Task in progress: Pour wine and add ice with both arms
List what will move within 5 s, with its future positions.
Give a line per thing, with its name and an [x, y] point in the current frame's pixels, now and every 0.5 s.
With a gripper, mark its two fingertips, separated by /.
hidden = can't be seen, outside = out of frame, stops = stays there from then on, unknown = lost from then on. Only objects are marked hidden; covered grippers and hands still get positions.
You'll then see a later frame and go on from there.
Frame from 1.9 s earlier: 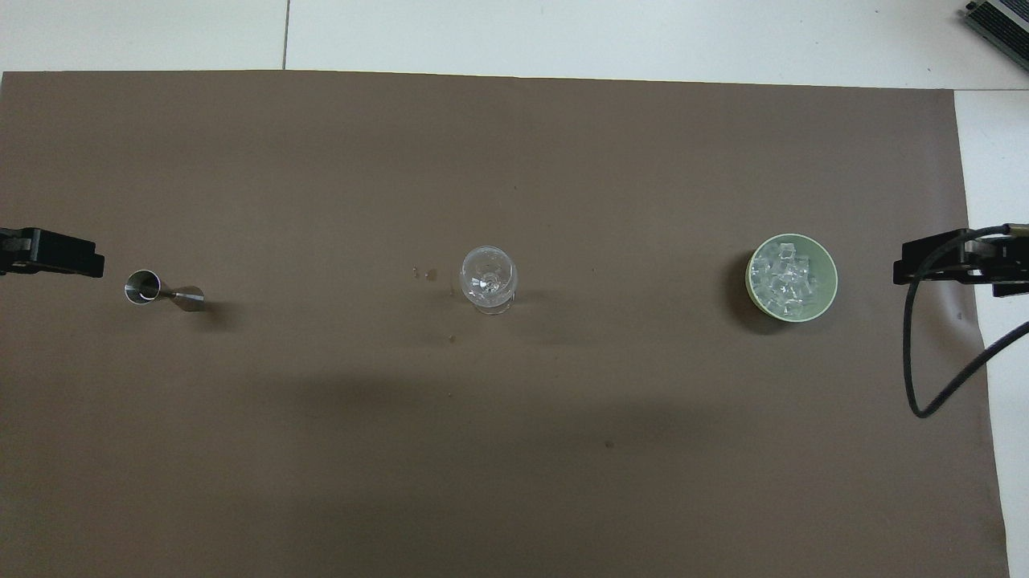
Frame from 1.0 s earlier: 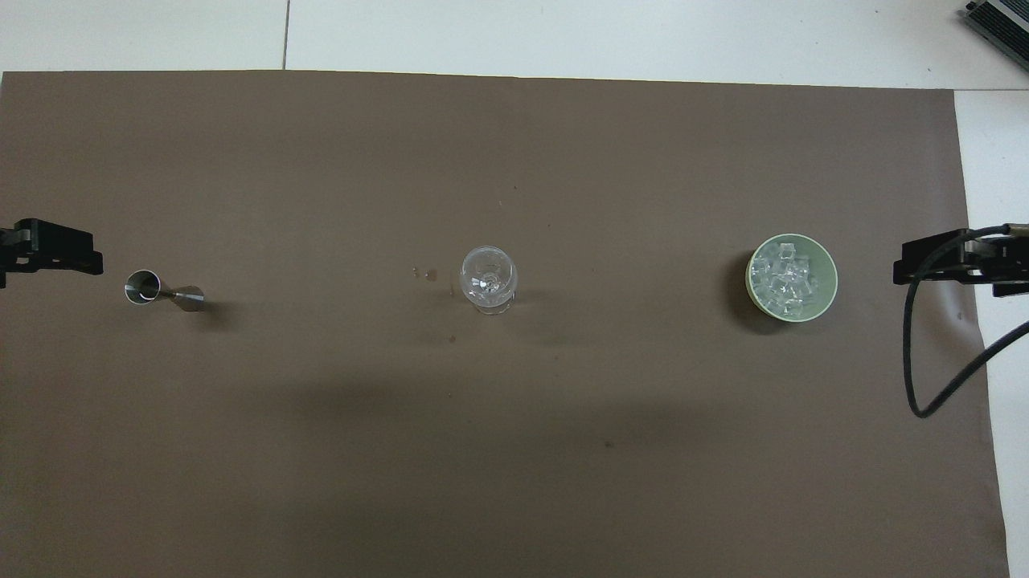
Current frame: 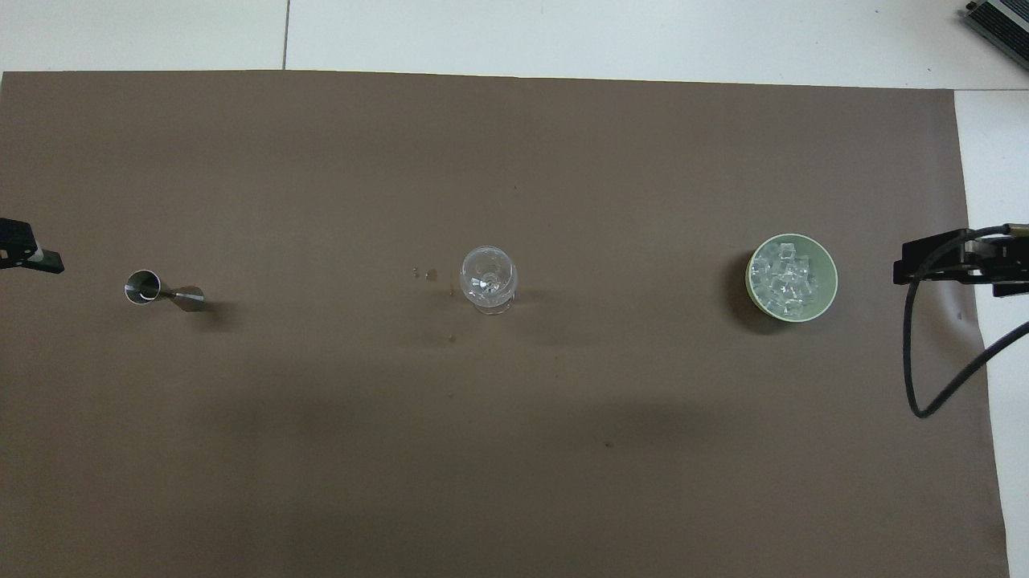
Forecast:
robot's left gripper: [55, 264]/outside [33, 273]/outside [44, 282]/[20, 345] [55, 281]/[47, 347] [63, 285]/[62, 350] [67, 279]/[67, 344] [74, 279]/[74, 344] [94, 289]/[91, 352] [100, 286]/[97, 348] [116, 287]/[112, 348] [124, 282]/[121, 341]

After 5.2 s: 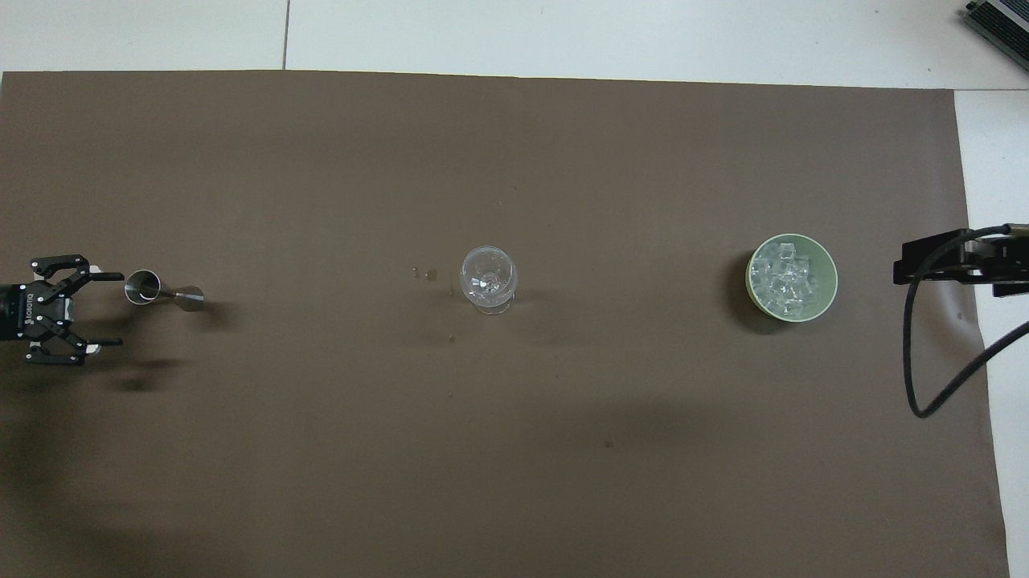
robot's left gripper: [125, 280]/[123, 339] [128, 270]/[130, 328] [139, 262]/[142, 319] [151, 262]/[154, 318] [158, 259]/[161, 316] [159, 260]/[162, 316] [160, 261]/[163, 317] [160, 261]/[163, 317] [162, 263]/[165, 315] [170, 266]/[173, 316] [175, 270]/[178, 315]

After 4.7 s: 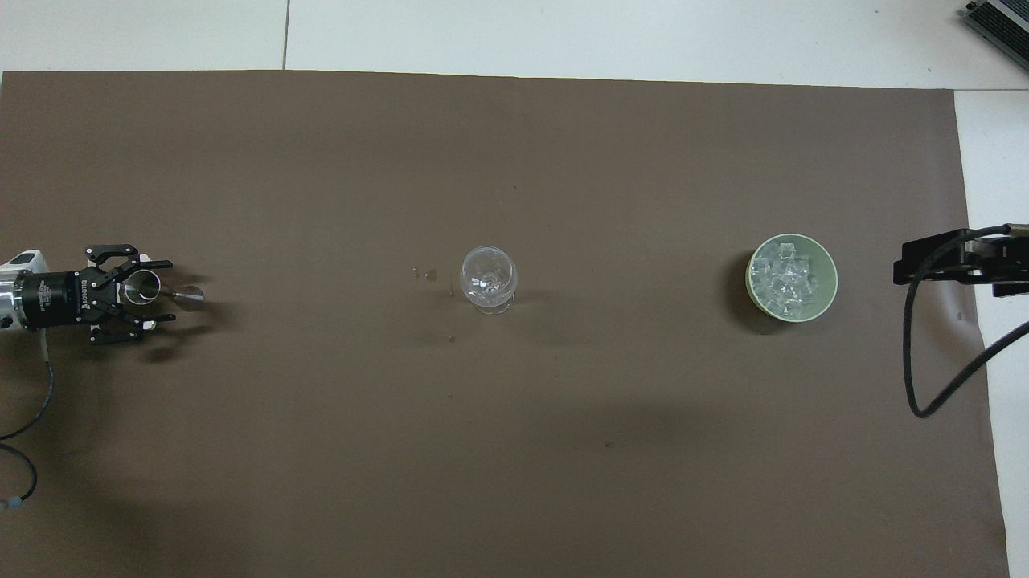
steel jigger: [162, 292] [162, 292] [162, 292] [162, 292] [162, 291] [162, 289] [162, 279] [168, 262] [185, 246] [203, 240] [226, 241]
robot's left gripper: [173, 267]/[175, 315] [176, 272]/[179, 314] [179, 277]/[181, 308] [180, 282]/[182, 305] [181, 287]/[182, 301] [181, 287]/[182, 300] [177, 274]/[178, 287] [184, 255]/[186, 269] [200, 241]/[203, 255] [215, 236]/[219, 250] [242, 234]/[248, 248]

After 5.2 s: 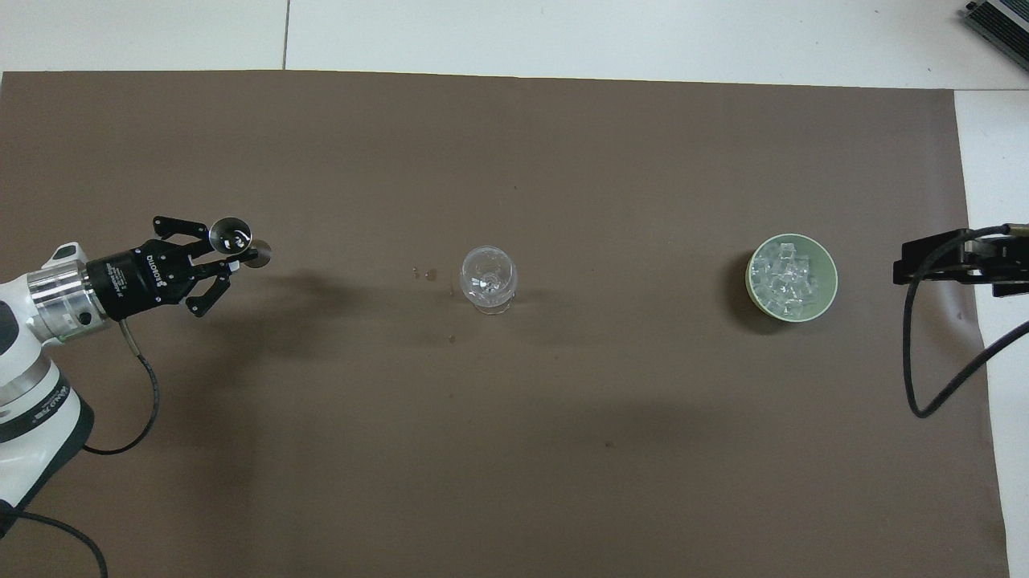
steel jigger: [240, 242] [275, 240] [316, 235] [347, 237] [377, 244] [398, 249] [411, 249] [423, 252] [430, 253] [435, 251] [437, 249]
robot's left gripper: [250, 237]/[256, 250] [282, 234]/[289, 248] [320, 228]/[328, 242] [349, 229]/[358, 242] [374, 238]/[383, 251] [391, 242]/[401, 255] [403, 239]/[413, 252] [420, 243]/[429, 256] [422, 244]/[431, 258] [426, 241]/[435, 255] [428, 238]/[436, 251]
robot's right gripper: [996, 284]/[902, 273] [996, 284]/[901, 273] [982, 287]/[890, 276] [973, 289]/[883, 279] [954, 275]/[868, 265] [950, 276]/[863, 269] [945, 303]/[859, 296] stops

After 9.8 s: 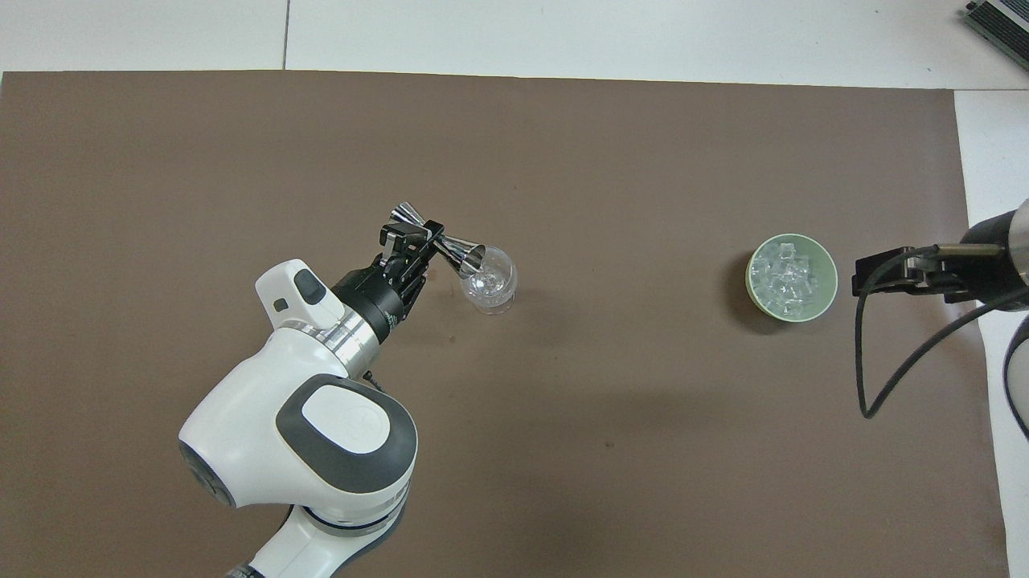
steel jigger: [439, 239] [437, 234] [444, 232] [446, 230] [445, 227] [450, 225] [453, 225] [453, 225] [416, 209] [317, 203] [231, 230]
robot's left gripper: [435, 223]/[435, 236] [434, 217]/[432, 229] [439, 217]/[436, 229] [445, 215]/[441, 226] [447, 212]/[441, 222] [453, 210]/[446, 219] [457, 210]/[449, 218] [457, 210]/[449, 218] [427, 196]/[422, 207] [311, 176]/[313, 190] [230, 212]/[237, 227]
robot's right gripper: [947, 291]/[860, 285] [946, 292]/[859, 285] [946, 292]/[859, 285] [946, 292]/[859, 285] [946, 291]/[859, 285] [946, 291]/[859, 285] [946, 291]/[859, 285] [946, 291]/[859, 285] [946, 291]/[859, 285] [946, 291]/[859, 285] [923, 288]/[839, 286]

